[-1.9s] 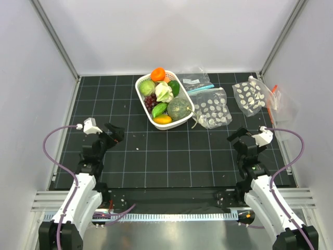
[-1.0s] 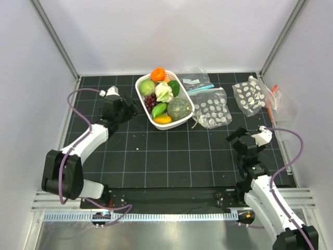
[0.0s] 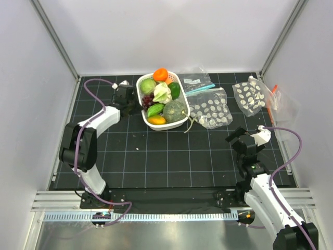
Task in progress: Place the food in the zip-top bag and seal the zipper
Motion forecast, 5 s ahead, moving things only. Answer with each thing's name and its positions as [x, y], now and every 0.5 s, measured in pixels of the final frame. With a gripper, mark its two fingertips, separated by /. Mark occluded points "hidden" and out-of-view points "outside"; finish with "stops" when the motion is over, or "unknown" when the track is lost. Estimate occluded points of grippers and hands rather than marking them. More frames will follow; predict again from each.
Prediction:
white basket of toy produce: [163, 101] [136, 100] [131, 99] stops
green netted melon with stem: [174, 111] [148, 109] [143, 108] stops
clear zip-top bag with white dots: [208, 108] [208, 108] [208, 108] [208, 108] [197, 116] [184, 135] [178, 142] [179, 142] [179, 143] stops
robot's left gripper: [141, 108]/[141, 108] [109, 112]/[115, 105] [110, 111]/[123, 100] [122, 119]/[137, 111] [134, 124]/[150, 120] [143, 125]/[159, 125] [139, 125]/[155, 125] [136, 127]/[153, 126] [148, 131]/[163, 132] [141, 127]/[158, 126] [138, 128]/[155, 126]
robot's right gripper: [232, 133]/[246, 144] [230, 133]/[245, 143] [214, 127]/[230, 133] [195, 113]/[211, 115] [191, 134]/[191, 133] [196, 145]/[210, 143] [178, 143]/[193, 140] [170, 139]/[178, 138] [184, 140]/[187, 139] [169, 149]/[183, 142] [172, 151]/[175, 149]

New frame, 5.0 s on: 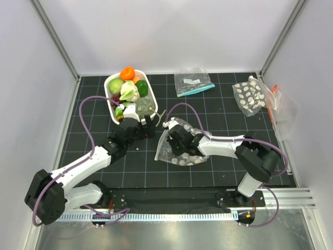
clear zip-top bag with white dots: [181, 144] [182, 145] [186, 147] [186, 147] [185, 146] [182, 135] [177, 124] [177, 128] [189, 126] [186, 127] [185, 128]
robot's left gripper: [138, 128]/[155, 127] [148, 132]/[164, 132] [156, 134]/[170, 136] [166, 137]/[175, 139] [173, 139]/[173, 139] [172, 133]/[172, 133] [174, 125]/[174, 125] [173, 128]/[174, 129] [159, 120]/[177, 127] [165, 122]/[182, 129] [172, 125]/[181, 129]
robot's right gripper: [173, 150]/[174, 150] [179, 147]/[179, 147] [179, 150]/[180, 149] [179, 150]/[179, 150] [179, 151]/[182, 148] [180, 132]/[194, 130] [171, 116]/[186, 117] [180, 119]/[182, 119] [187, 119]/[188, 119] [186, 120]/[186, 120] [185, 121]/[185, 121]

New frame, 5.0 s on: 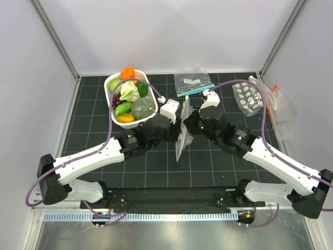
clear zip-top bag with white dots: [185, 128] [180, 127] [176, 126] [178, 126] [180, 127] [180, 127] [181, 125] [185, 121] [192, 125] [201, 130] [202, 130]
robot's left gripper: [173, 126]/[181, 129] [177, 126]/[177, 126] [177, 126]/[177, 126] [177, 125]/[177, 125] [177, 127]/[177, 127] [177, 126]/[177, 127] [175, 125]/[175, 125] [163, 119]/[163, 119] [168, 125]/[168, 125] [179, 131]/[180, 131] [170, 130]/[186, 130]
robot's right gripper: [185, 121]/[185, 121] [184, 124]/[191, 124] [180, 129]/[188, 129] [179, 129]/[186, 129] [179, 126]/[186, 126] [176, 127]/[181, 127] [181, 125]/[181, 125] [209, 118]/[212, 118] [213, 121]/[216, 121] [214, 116]/[215, 116] [208, 120]/[208, 120]

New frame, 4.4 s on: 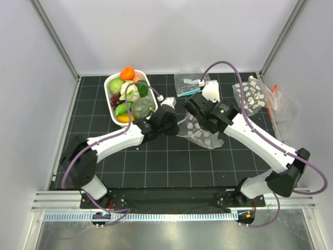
green netted melon with stem: [143, 108] [143, 108] [143, 108] [143, 108] [143, 108] [143, 108] [149, 106] [157, 102] [169, 104] [182, 108] [184, 115]
clear zip-top bag with white dots: [200, 130] [202, 130] [204, 129] [203, 128] [201, 128] [200, 129] [201, 127] [203, 124] [196, 124] [190, 124] [195, 128]
robot's left gripper: [178, 129]/[179, 129] [171, 130]/[186, 131] [158, 124]/[175, 123] [153, 116]/[168, 113] [156, 115]/[165, 111] [160, 113]/[161, 113] [164, 104]/[165, 103] [170, 102]/[170, 102] [182, 111]/[183, 111] [192, 112]/[193, 112] [196, 119]/[196, 118]
robot's right gripper: [214, 116]/[214, 115] [209, 121]/[209, 121] [203, 118]/[203, 118] [199, 118]/[199, 117] [198, 118]/[198, 118] [197, 118]/[197, 118] [199, 119]/[199, 119] [201, 117]/[201, 117] [197, 116]/[197, 116] [193, 117]/[194, 117] [196, 120]/[197, 120]

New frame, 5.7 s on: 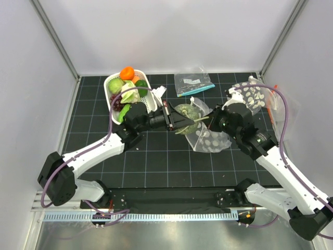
green netted melon with stem: [185, 119] [180, 123] [176, 123] [180, 122] [186, 121] [184, 123] [183, 127] [183, 132] [185, 137] [191, 137] [195, 137]
clear zip-top bag with white dots: [206, 129] [201, 130] [188, 130] [181, 129] [181, 131] [182, 132] [183, 131] [184, 131] [186, 133] [189, 135] [192, 136]
robot's left gripper: [194, 122]/[194, 121] [193, 126]/[193, 126] [187, 127]/[187, 127] [186, 124]/[186, 124] [195, 123]/[195, 123] [190, 121]/[190, 121] [188, 125]/[188, 125] [191, 132]/[191, 129] [181, 126]/[189, 121] [165, 136]/[178, 133] [162, 139]/[175, 139]
robot's right gripper: [203, 118]/[203, 118] [199, 120]/[199, 120] [189, 122]/[189, 123] [188, 124]/[188, 124] [188, 125]/[188, 125] [191, 128]/[191, 128] [194, 128]/[195, 128] [196, 124]/[196, 124] stops

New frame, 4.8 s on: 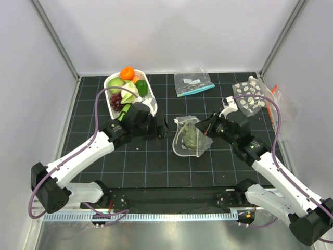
green netted melon with stem: [195, 137] [195, 137] [199, 137] [207, 138] [208, 138] [207, 137] [189, 135] [210, 133] [205, 135] [200, 136] [199, 135]
clear zip-top bag with white dots: [192, 136] [191, 136] [196, 134] [205, 135] [205, 135] [204, 135] [195, 129] [205, 127] [200, 130] [195, 129] [195, 127]
robot's left gripper: [159, 136]/[172, 135] [166, 142]/[176, 142] [180, 125]/[180, 125] [173, 122]/[185, 123] [173, 138]/[187, 140] [182, 138]/[187, 138] [192, 128]/[192, 128] [184, 118]/[184, 118] [181, 123]/[183, 123] [150, 110]/[168, 108] [119, 98]/[137, 93]
robot's right gripper: [197, 124]/[197, 124] [196, 124]/[197, 124] [204, 123]/[204, 123] [214, 121]/[214, 121] [212, 121]/[213, 121] [212, 121]/[212, 121] [215, 124]/[216, 124] [222, 113]/[222, 113] [209, 129]/[209, 129] [204, 124]/[205, 124] [202, 121]/[203, 121]

